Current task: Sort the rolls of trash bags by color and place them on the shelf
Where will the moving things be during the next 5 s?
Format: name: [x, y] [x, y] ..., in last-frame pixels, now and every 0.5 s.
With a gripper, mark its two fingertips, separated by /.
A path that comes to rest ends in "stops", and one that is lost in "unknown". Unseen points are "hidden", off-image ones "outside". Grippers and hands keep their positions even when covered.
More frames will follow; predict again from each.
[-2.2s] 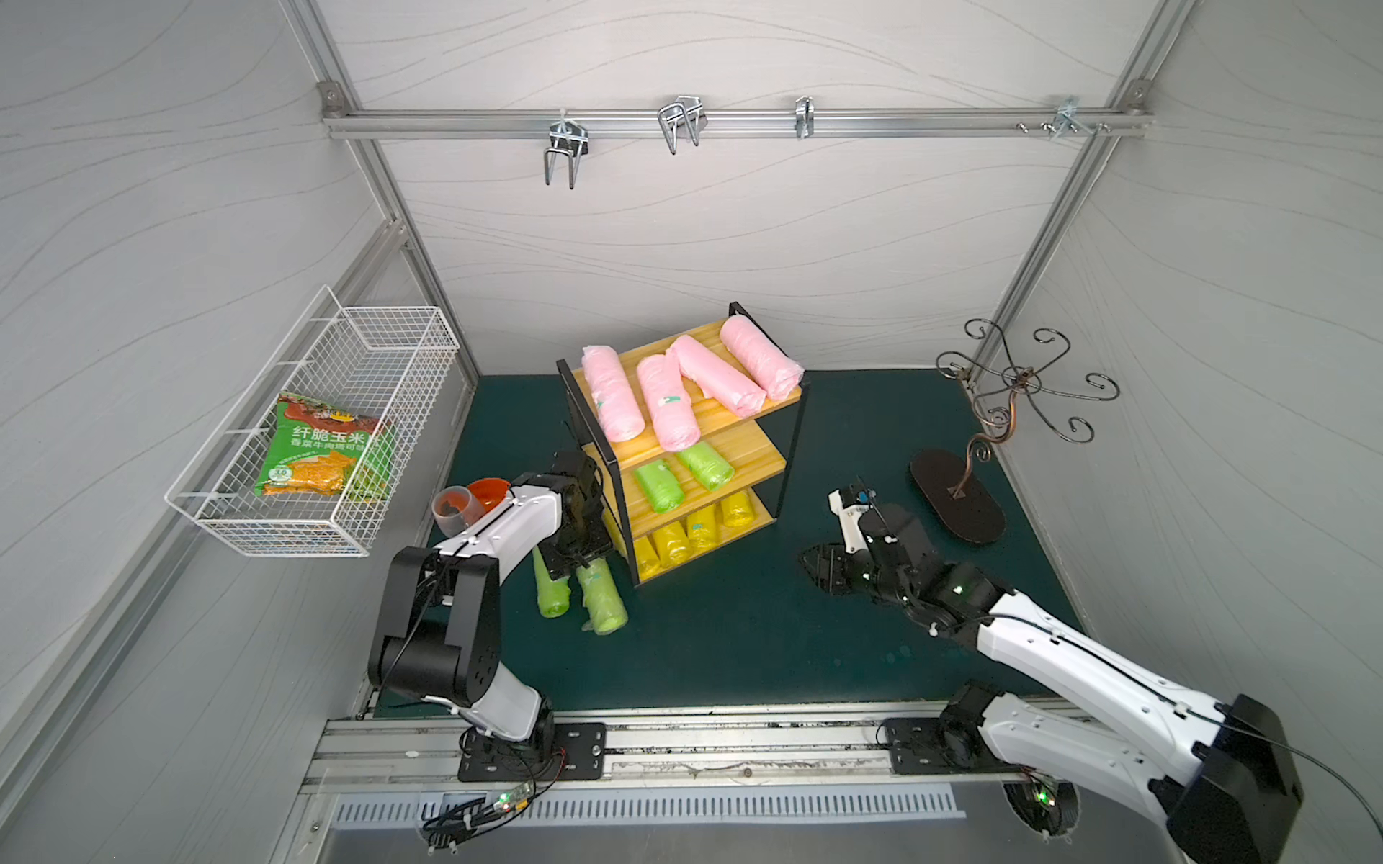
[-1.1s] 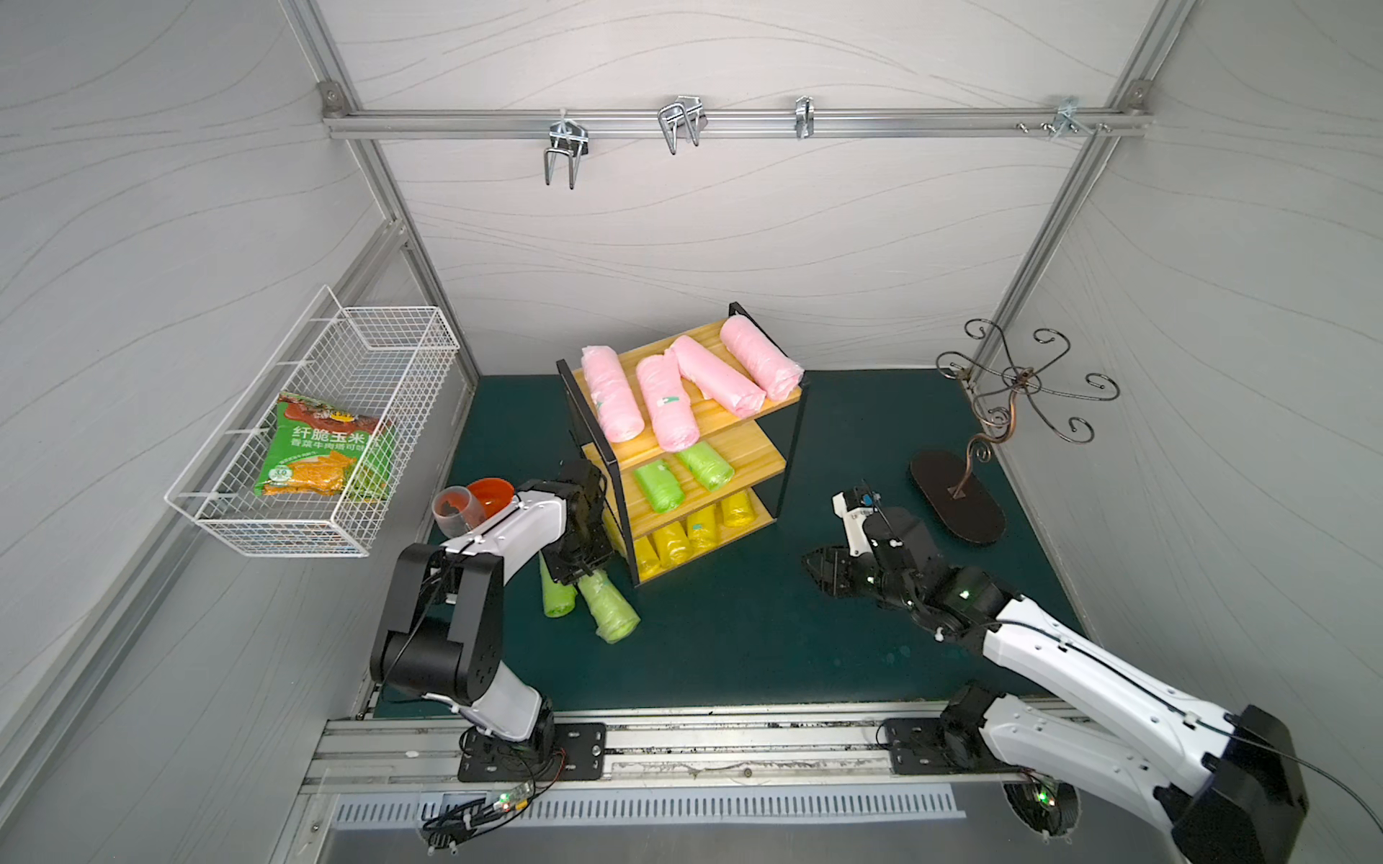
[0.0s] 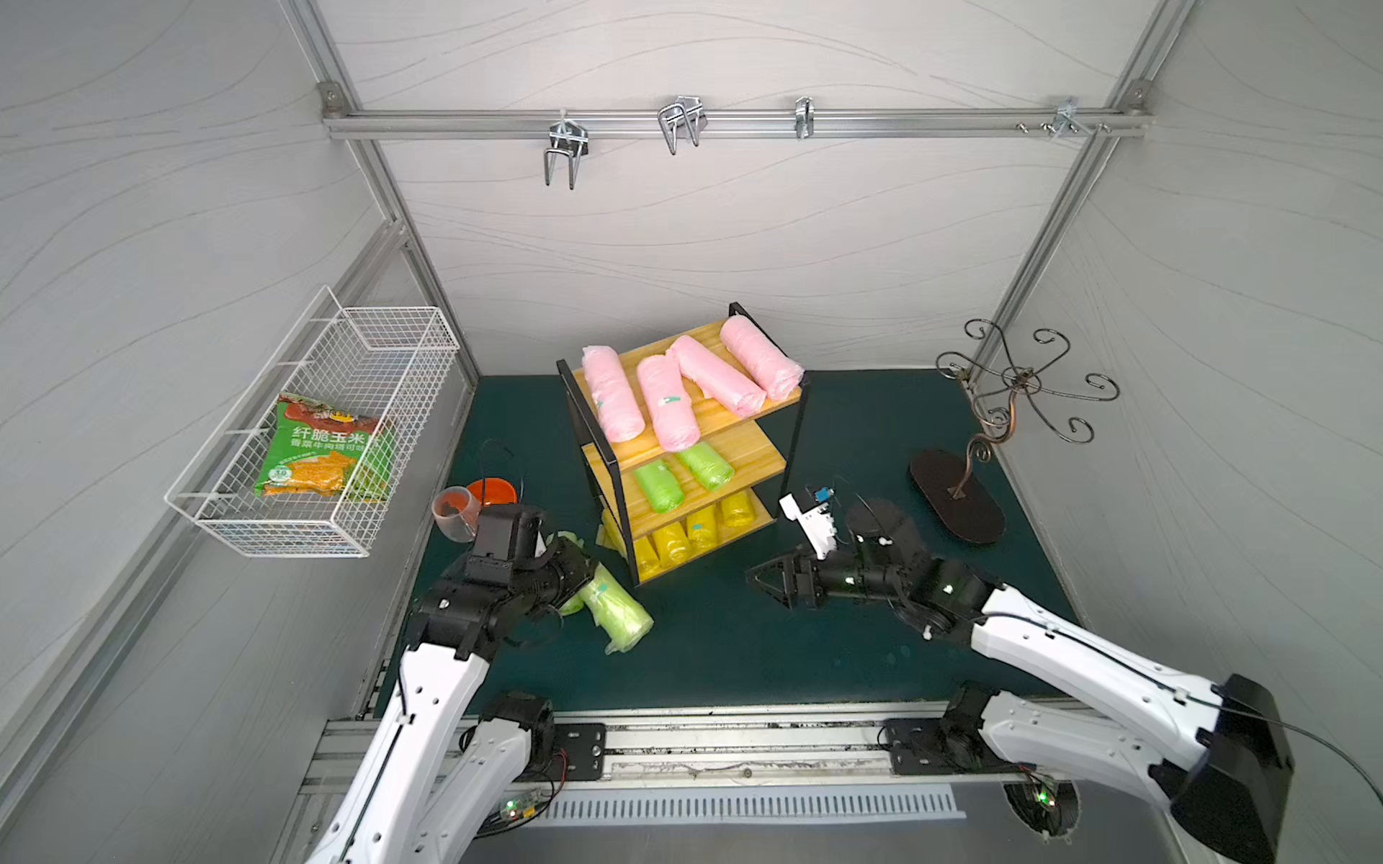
light green trash bag roll: [616, 607] [627, 613] [632, 605] [635, 603] [634, 605] [654, 593] [745, 525] [758, 488] [755, 464] [755, 448] [746, 445]
robot's right gripper: [746, 577]/[768, 563] [678, 612]/[690, 586] [648, 643]/[664, 618] [642, 635]/[659, 610] [635, 631]/[651, 615] [652, 617]/[658, 612] [754, 547]/[762, 544] [760, 504]/[770, 502] [751, 482]/[760, 480] [751, 461]/[761, 459] [742, 461]/[752, 459]

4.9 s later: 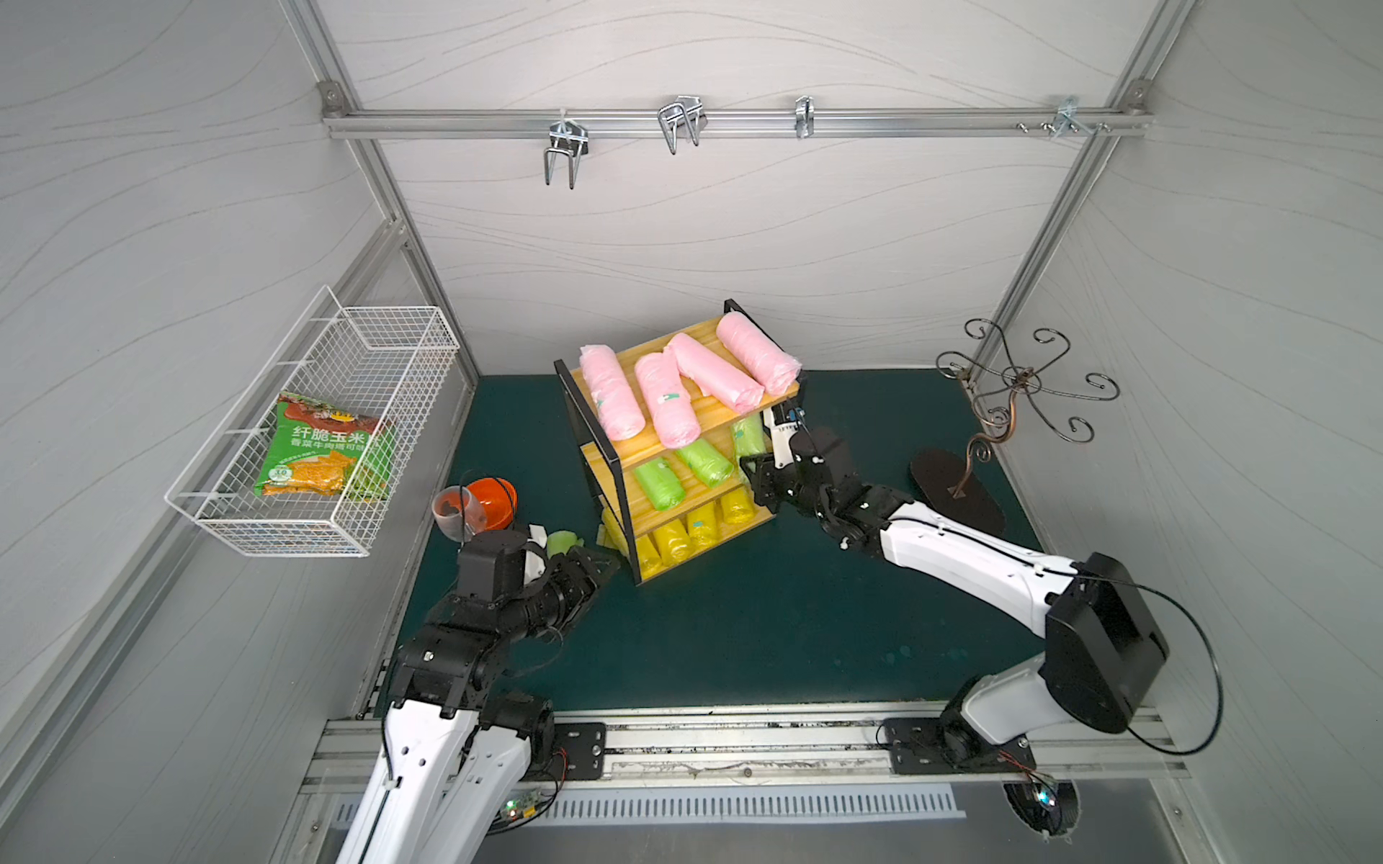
robot's left gripper: [598, 587]/[620, 560] [599, 589]/[620, 562] [598, 591]/[620, 563] [589, 595]/[618, 566] [553, 570]/[587, 540] [544, 554]/[575, 530] [540, 549]/[572, 533] [550, 556]/[581, 545] [557, 560]/[576, 554] [556, 553]/[573, 545] [555, 546]/[571, 533]
robot's right gripper: [743, 460]/[753, 458] [719, 470]/[734, 465] [712, 481]/[741, 470] [724, 480]/[759, 466] [763, 474]/[798, 461] [790, 498]/[825, 483] [786, 509]/[819, 493] [783, 515]/[816, 500] [780, 516]/[812, 500] [779, 521]/[811, 506] [727, 568]/[756, 537]

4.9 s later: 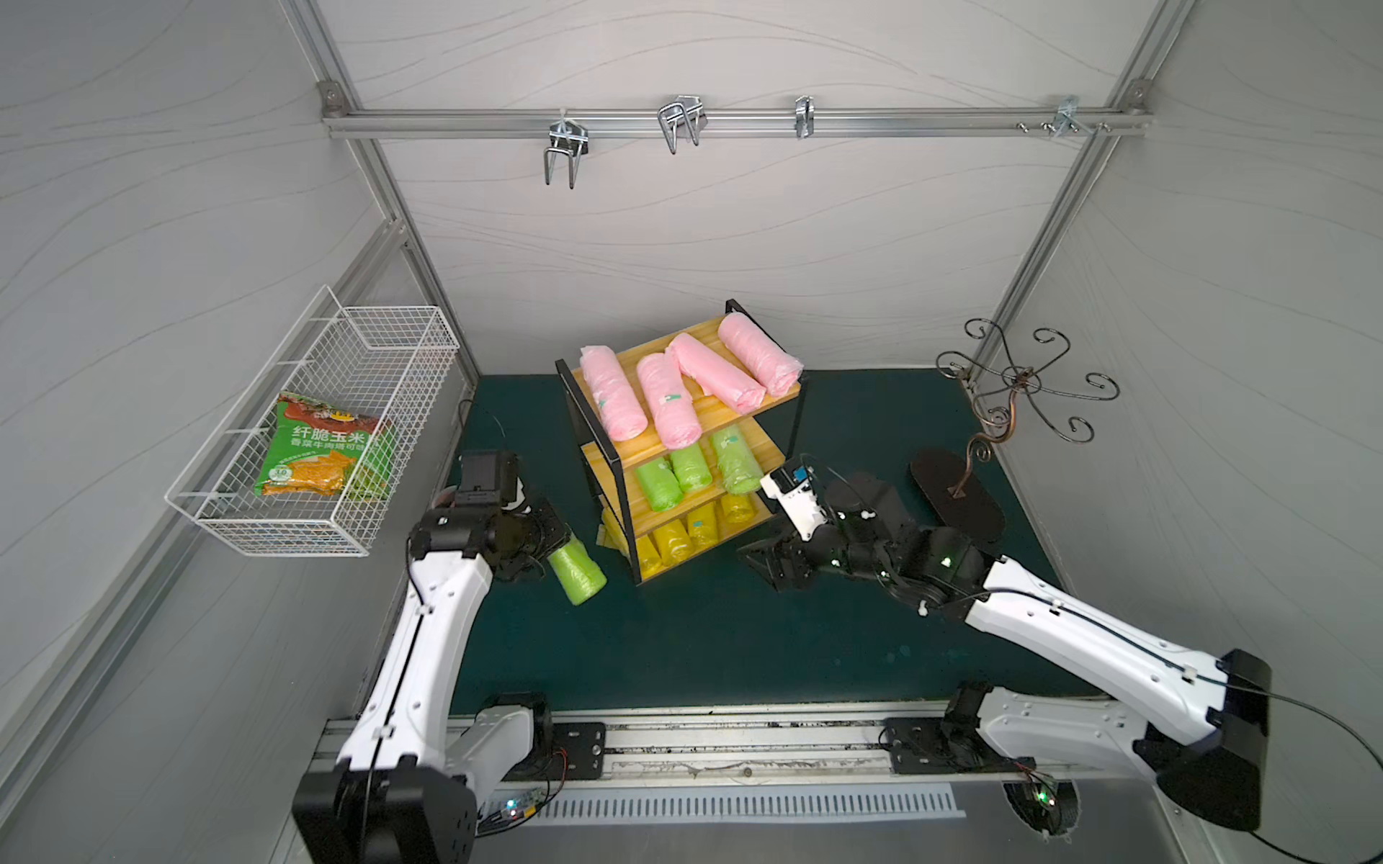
green trash bag roll: [573, 566] [588, 577] [594, 574] [599, 572] [604, 573] [610, 574] [674, 542] [768, 493] [785, 472] [774, 464] [764, 456]
robot's left gripper: [554, 540]/[570, 528] [565, 557]/[576, 543] [580, 555]/[586, 540] [583, 553]/[588, 537] [583, 552]/[588, 536] [580, 556]/[588, 532] [574, 566]/[592, 523] stops
robot's right gripper: [738, 556]/[769, 528] [673, 580]/[701, 543] [635, 585]/[661, 554] [614, 595]/[635, 575] [607, 605]/[623, 590] [611, 602]/[619, 595] [694, 603]/[705, 591] [802, 512]/[819, 508] [784, 505]/[801, 502] [773, 493]/[790, 490] [759, 486]/[775, 481]

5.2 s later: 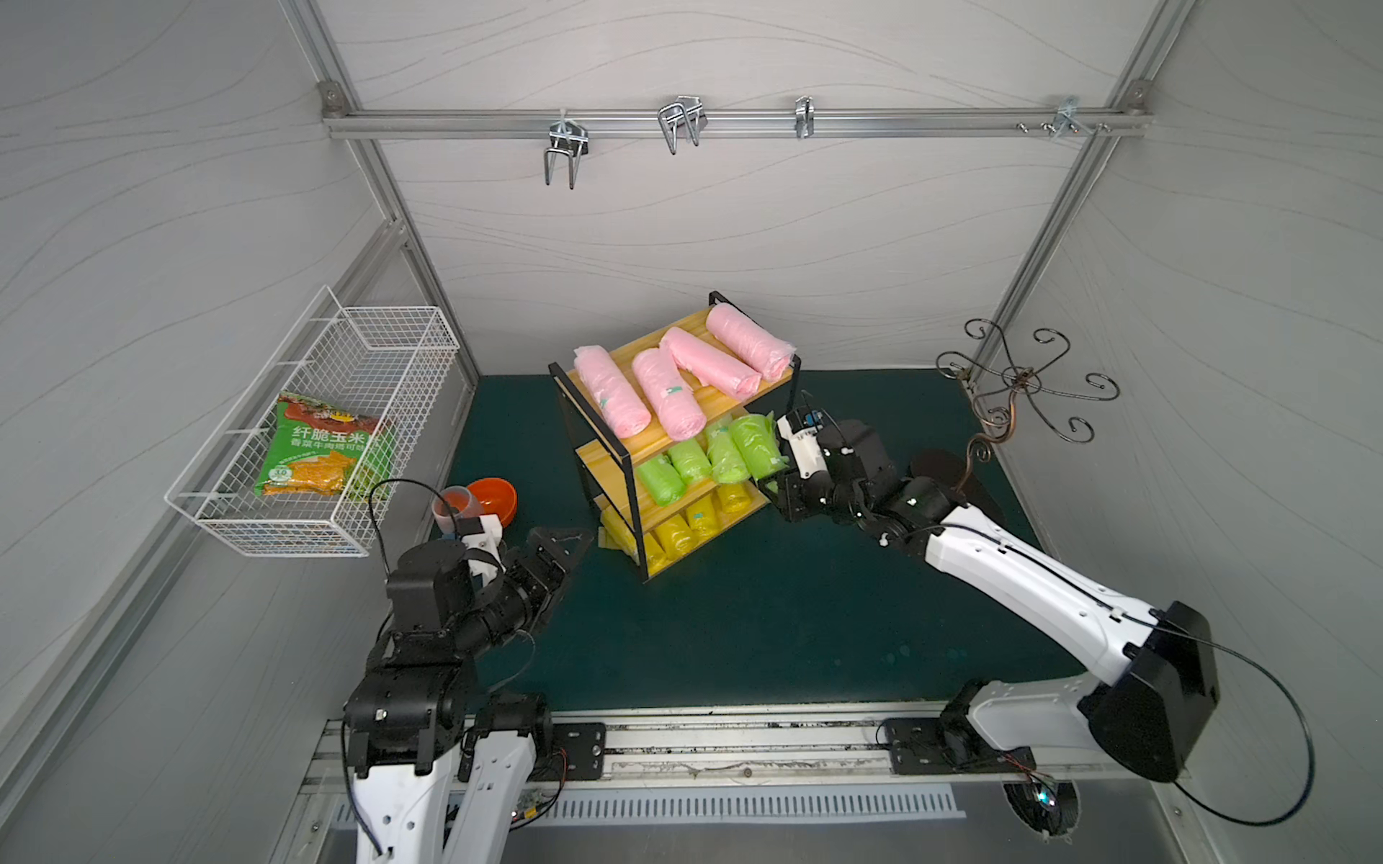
green trash bag roll: [761, 454] [763, 428] [752, 432] [747, 430] [744, 428] [742, 429] [743, 430] [748, 431] stops
robot's right gripper: [763, 482]/[779, 477] [762, 457]/[778, 453] [749, 456]/[765, 452] [744, 454]/[759, 451] [740, 452]/[755, 448] [734, 454]/[750, 451] [731, 458]/[759, 452] [745, 450]/[778, 443] [756, 439]/[789, 431] [792, 451]/[792, 451] [781, 485]/[781, 485]

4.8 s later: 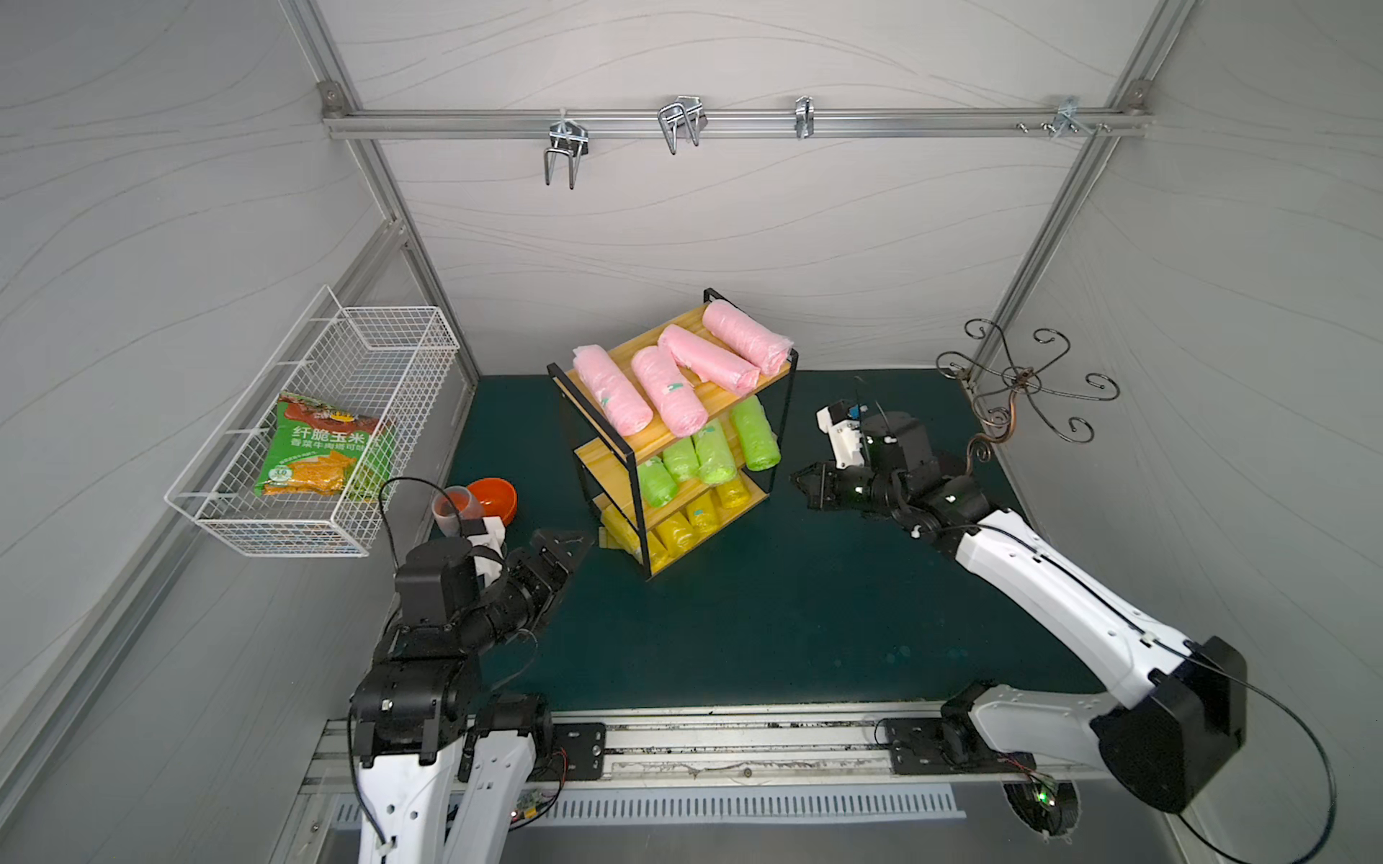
robot's left gripper: [569, 573]/[592, 534] [569, 574]/[592, 536] [569, 578]/[593, 540] [569, 579]/[593, 540] [569, 579]/[593, 540] [569, 579]/[593, 540] [567, 578]/[592, 540] [558, 579]/[589, 542] [498, 493]/[557, 482] [495, 507]/[557, 504] [505, 507]/[561, 498]
robot's right gripper: [791, 478]/[791, 478] [773, 483]/[773, 483] [778, 463]/[779, 463] [779, 465]/[779, 465] [777, 471]/[777, 471] [765, 467]/[765, 467] [771, 443]/[772, 443] [782, 450]/[782, 450] [817, 437]/[858, 432] [899, 468]/[955, 466] [883, 499]/[932, 502]

